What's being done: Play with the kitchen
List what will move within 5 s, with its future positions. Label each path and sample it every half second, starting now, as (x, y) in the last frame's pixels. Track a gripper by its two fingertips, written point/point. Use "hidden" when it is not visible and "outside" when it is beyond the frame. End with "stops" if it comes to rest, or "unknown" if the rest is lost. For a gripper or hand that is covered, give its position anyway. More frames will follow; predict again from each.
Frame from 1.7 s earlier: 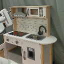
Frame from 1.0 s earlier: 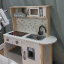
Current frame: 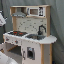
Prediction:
white robot gripper: (3, 11)/(7, 18) (1, 14)/(6, 21) (0, 18)/(4, 25) outside outside outside outside outside outside outside outside

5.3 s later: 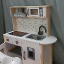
white oven door with window: (1, 53) (1, 53) (1, 53) (1, 53) (1, 53) (2, 54) (4, 55) (8, 55) (10, 55) (12, 54) (13, 54)
white robot gripper: outside outside outside outside outside outside (3, 51)/(3, 57) (8, 50)/(8, 57) (11, 50)/(11, 56) (13, 48)/(13, 55) (14, 48)/(14, 55)

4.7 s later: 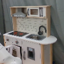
white robot gripper: (15, 48)/(14, 55) (14, 48)/(13, 54) (11, 45)/(11, 52) (8, 43)/(9, 49) (5, 40)/(7, 47) (3, 42)/(6, 46) (2, 43)/(5, 45) (1, 43)/(4, 44) (0, 39)/(5, 43) (1, 38)/(6, 42) (1, 39)/(7, 41)

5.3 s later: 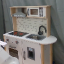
white robot gripper: (1, 40)/(7, 41) (4, 40)/(9, 41) (5, 39)/(10, 42) (5, 39)/(9, 41) (6, 39)/(9, 40) (6, 39)/(9, 40) (6, 39)/(8, 40) (6, 39)/(8, 40) (7, 39)/(8, 41) stops

